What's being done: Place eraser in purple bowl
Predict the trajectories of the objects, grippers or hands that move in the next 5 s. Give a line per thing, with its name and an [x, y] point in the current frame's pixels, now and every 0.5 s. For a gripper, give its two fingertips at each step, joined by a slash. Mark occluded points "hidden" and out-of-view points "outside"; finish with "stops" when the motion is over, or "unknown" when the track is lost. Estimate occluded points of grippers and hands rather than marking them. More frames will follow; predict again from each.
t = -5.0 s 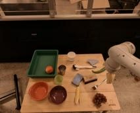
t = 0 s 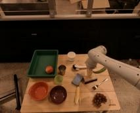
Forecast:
robot's right gripper: [87, 76]/[85, 63] [88, 76]/[86, 64] [88, 77]/[85, 64] [89, 78]/[86, 65] [91, 79]/[86, 67] [92, 80]/[87, 68] [92, 81]/[87, 69] [91, 82]/[86, 70] [92, 82]/[86, 72] [90, 79]/[88, 75] [89, 77]/[89, 76]

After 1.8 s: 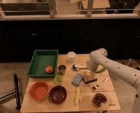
black and tan eraser: [90, 79] [90, 79] [90, 79] [90, 79] [90, 79] [90, 79] [90, 79] [89, 78] [89, 77] [89, 75] [89, 74]
robot's right gripper: [90, 78]/[86, 66] [91, 79]/[87, 67] [92, 81]/[87, 69] [92, 82]/[86, 70] [92, 83]/[86, 71] [91, 81]/[87, 74] [89, 77]/[89, 76] [89, 77]/[89, 76] [91, 75]/[90, 74] [92, 73]/[91, 72] [91, 72]/[91, 71]

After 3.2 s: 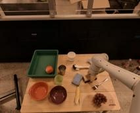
black and tan eraser: [89, 79] [89, 77] [89, 76] [89, 75] [89, 73] [88, 72] [88, 71] [88, 69] [88, 68] [88, 67] [87, 66]
robot's right gripper: [89, 77]/[89, 76] [90, 76]/[90, 76] [91, 75]/[91, 74] [92, 73]/[92, 72] [91, 72]/[91, 71] [90, 71]/[90, 70] [90, 71]/[88, 69] [89, 69]/[88, 67] [89, 68]/[88, 67] [88, 66]/[87, 65] [86, 65]/[86, 64]

